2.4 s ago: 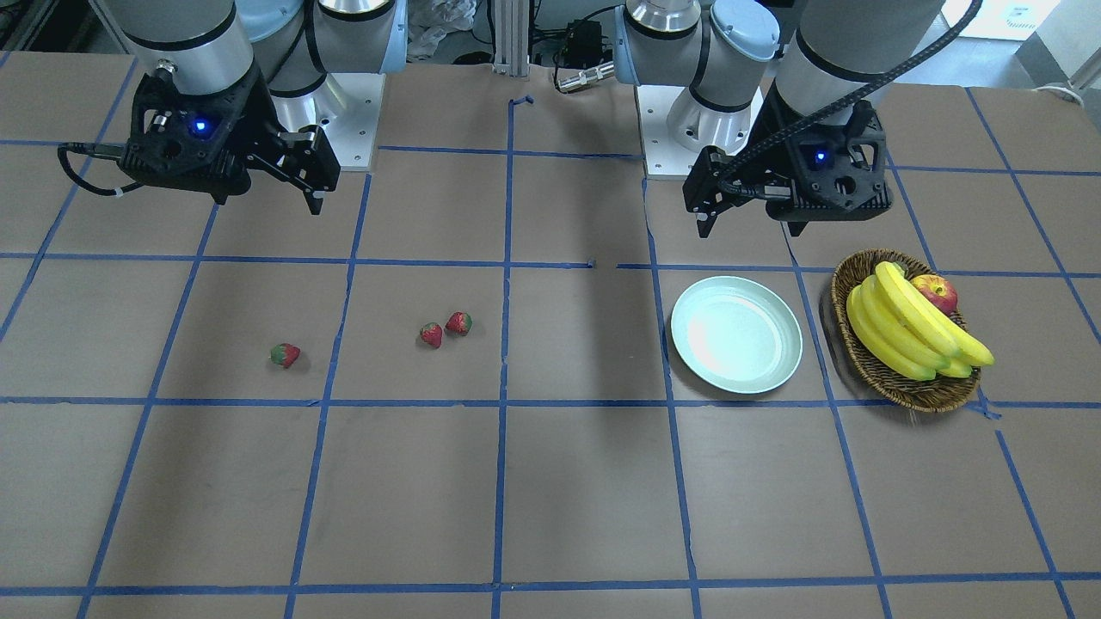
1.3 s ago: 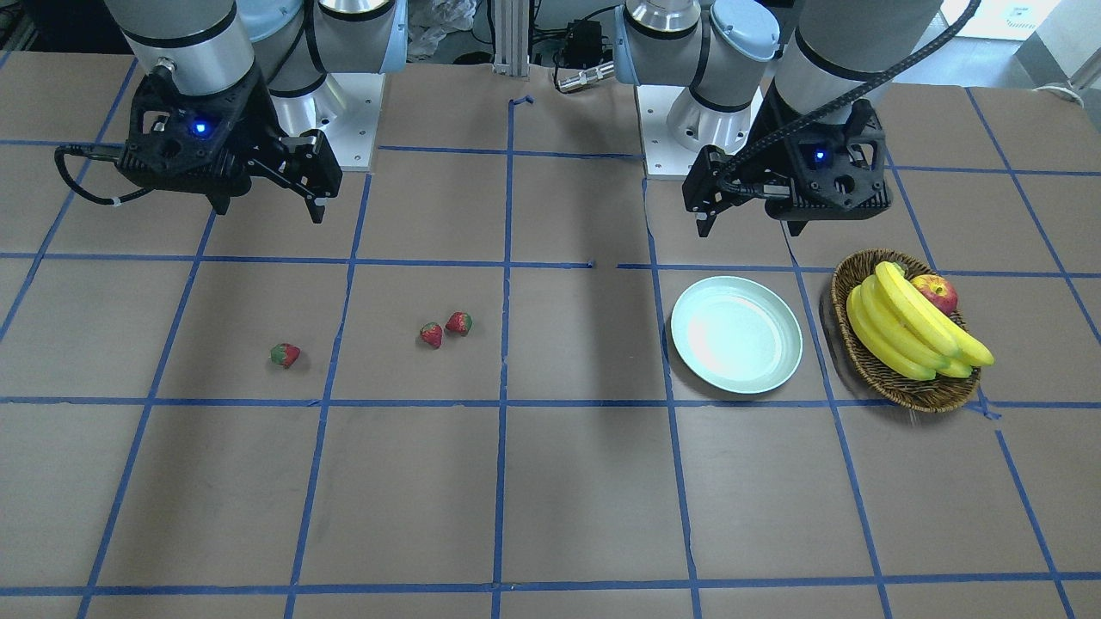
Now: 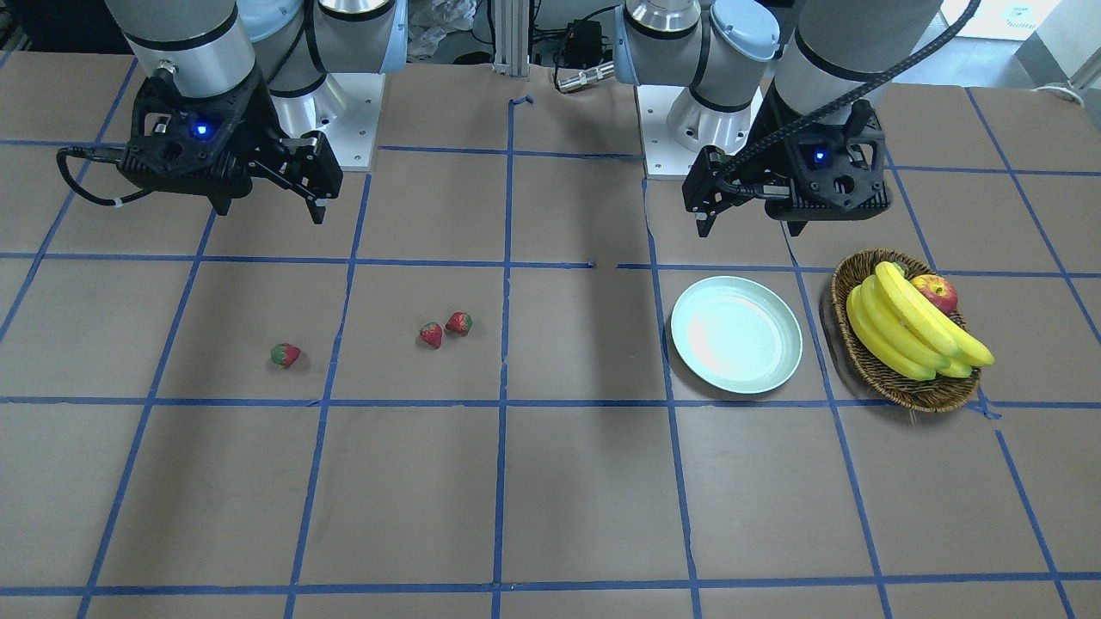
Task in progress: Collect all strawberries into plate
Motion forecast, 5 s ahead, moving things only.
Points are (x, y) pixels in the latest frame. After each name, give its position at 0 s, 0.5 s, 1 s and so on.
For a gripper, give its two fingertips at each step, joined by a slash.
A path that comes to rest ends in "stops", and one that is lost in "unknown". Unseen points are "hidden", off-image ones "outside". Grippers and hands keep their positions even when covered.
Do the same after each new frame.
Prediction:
robot's right gripper: (318, 219)/(231, 211) (327, 247)/(244, 240) (329, 280)/(249, 279) (303, 313)/(230, 319) (311, 343)/(246, 350) (313, 347)/(251, 353) (308, 351)/(259, 356) (295, 355)/(273, 357) (299, 363)/(276, 364) (363, 365)/(340, 365) (472, 362)/(450, 362)

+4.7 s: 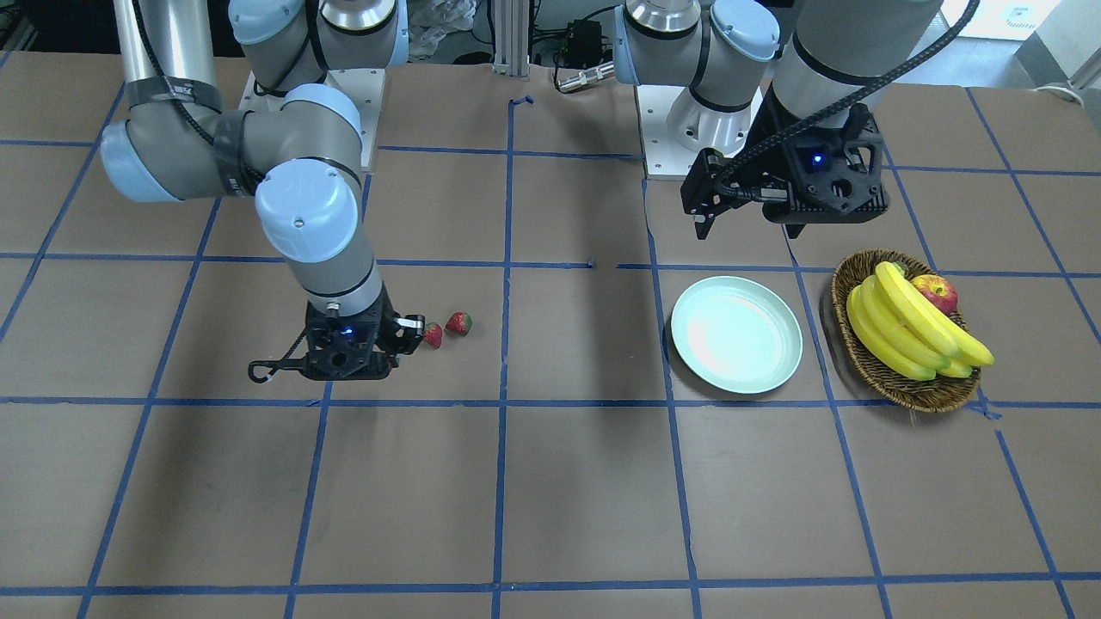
robot's right gripper: (394, 363)/(371, 363) (507, 362)/(485, 362) (559, 349)/(538, 349) (565, 337)/(530, 337) (544, 331)/(484, 327) (452, 329)/(393, 318) (437, 347)/(387, 321) (445, 353)/(398, 326) (445, 346)/(408, 325) (442, 341)/(417, 328) (440, 347)/(421, 337)

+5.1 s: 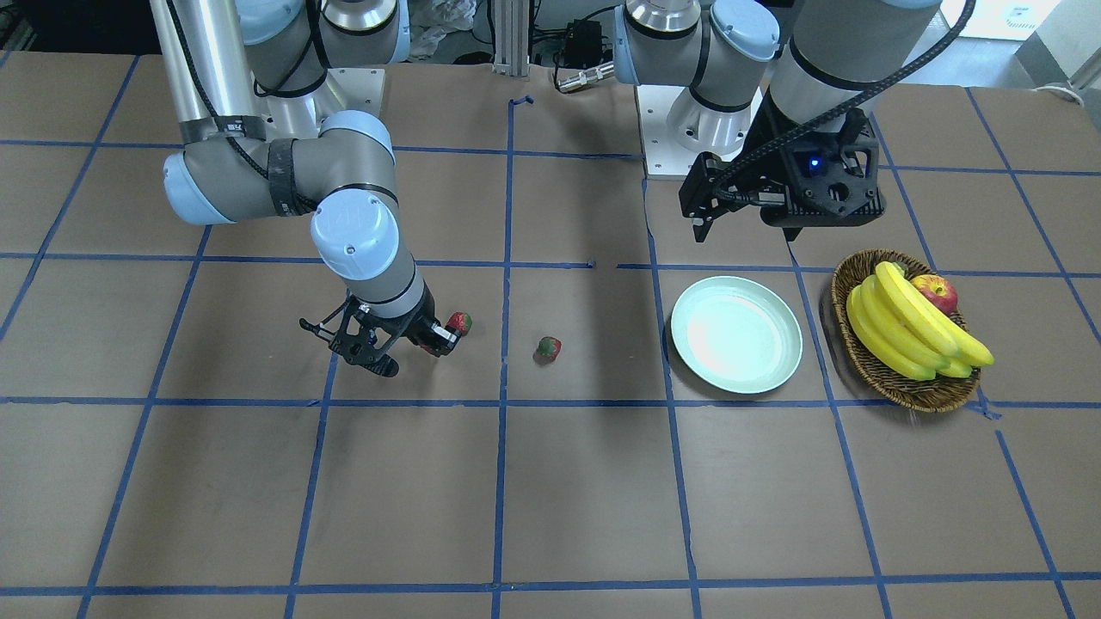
red strawberry: hidden hidden (549, 320) (572, 322) (595, 323) stops
robot's right gripper: (441, 351)/(422, 341) (504, 342)/(481, 337) (570, 323)/(547, 322) (588, 317)/(566, 316) (600, 315)/(547, 314) (541, 319)/(483, 309) (495, 324)/(437, 311) (484, 321)/(429, 307) (482, 321)/(431, 309) (478, 322)/(435, 312) (469, 325)/(449, 321)

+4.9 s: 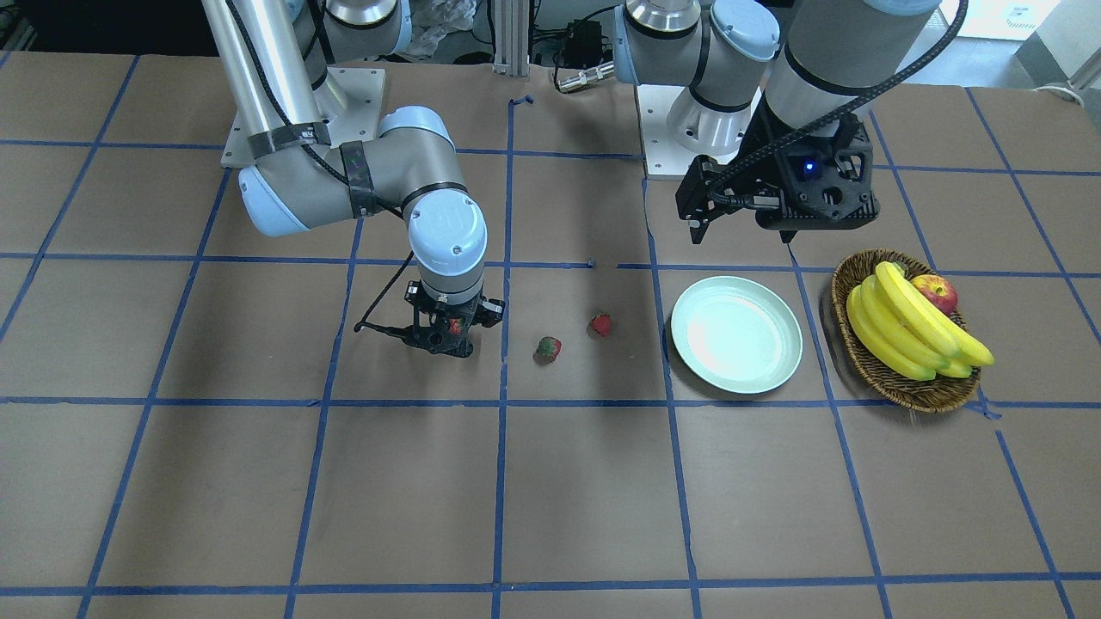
red strawberry: (458, 323) (506, 333) (548, 335) (569, 322) stops
robot's left gripper: (783, 236)/(701, 239) (783, 236)/(701, 238) (784, 235)/(702, 237) (783, 236)/(701, 238) (782, 236)/(700, 238) (783, 236)/(701, 238) (780, 241)/(699, 243) (744, 248)/(668, 256) (696, 276)/(625, 287) (659, 304)/(591, 314) (637, 316)/(578, 323)
robot's right gripper: (469, 324)/(449, 320) (503, 339)/(482, 335) (580, 330)/(560, 327) (587, 316)/(568, 313) (599, 318)/(549, 309) (532, 321)/(468, 305) (406, 291)/(330, 274) (290, 276)/(204, 268) (277, 194)/(191, 186) (309, 201)/(220, 198) (329, 248)/(240, 248)

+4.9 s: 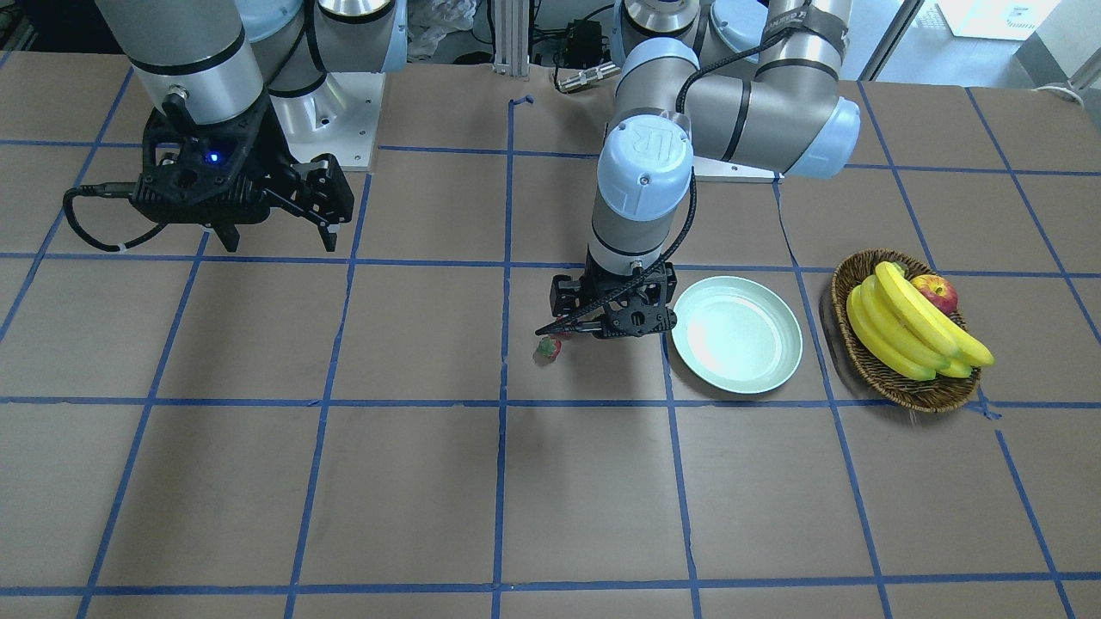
red strawberry: hidden hidden (600, 323) (600, 323) hidden hidden hidden hidden hidden (741, 309) (752, 310)
robot's left gripper: (639, 313)/(578, 322) (638, 307)/(580, 314) (638, 316)/(582, 314) (646, 323)/(590, 319) (643, 323)/(592, 320) (639, 324)/(595, 322) (625, 327)/(606, 327) (653, 314)/(633, 313) (740, 305)/(719, 305) (750, 302)/(730, 302) (749, 309)/(692, 308)

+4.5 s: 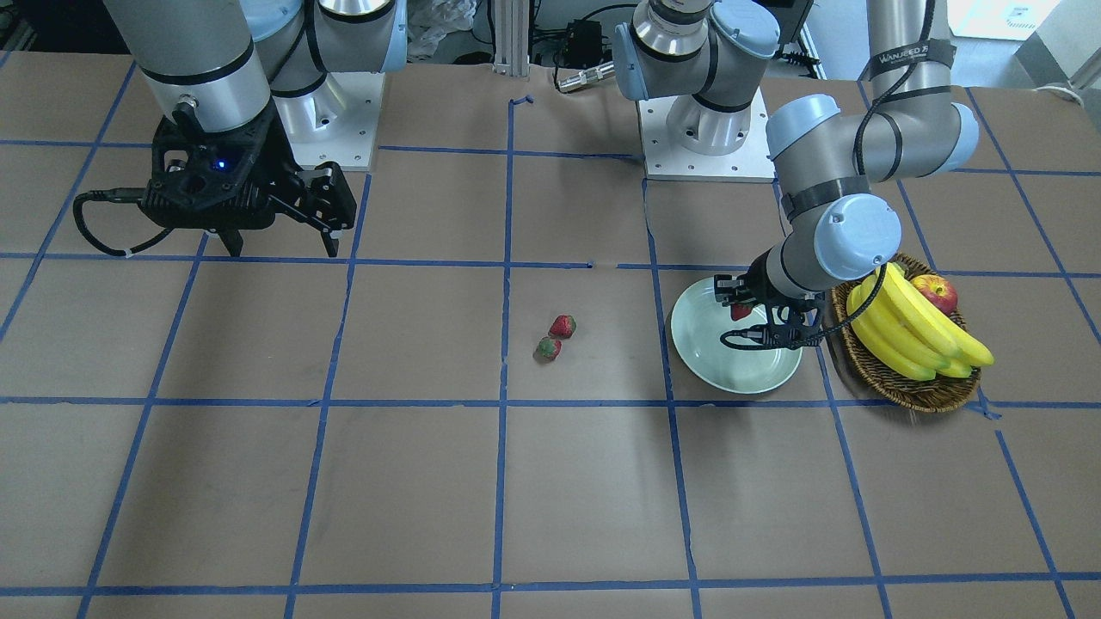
strawberry with green top: (547, 349) (547, 349) (547, 349) hidden hidden hidden hidden hidden hidden (729, 316) hidden
red strawberry: (741, 309) (753, 310) (764, 311) (764, 311) (764, 311) (764, 311) (764, 311) (764, 311) hidden hidden (764, 311)
robot's left gripper: (750, 302)/(730, 302) (748, 309)/(689, 309) (660, 335)/(599, 330) (602, 360)/(542, 357) (582, 358)/(528, 356) (571, 361)/(537, 360) (564, 363)/(546, 362) (631, 358)/(611, 358) (744, 335)/(725, 334) (761, 317)/(735, 315) (751, 330)/(690, 329)

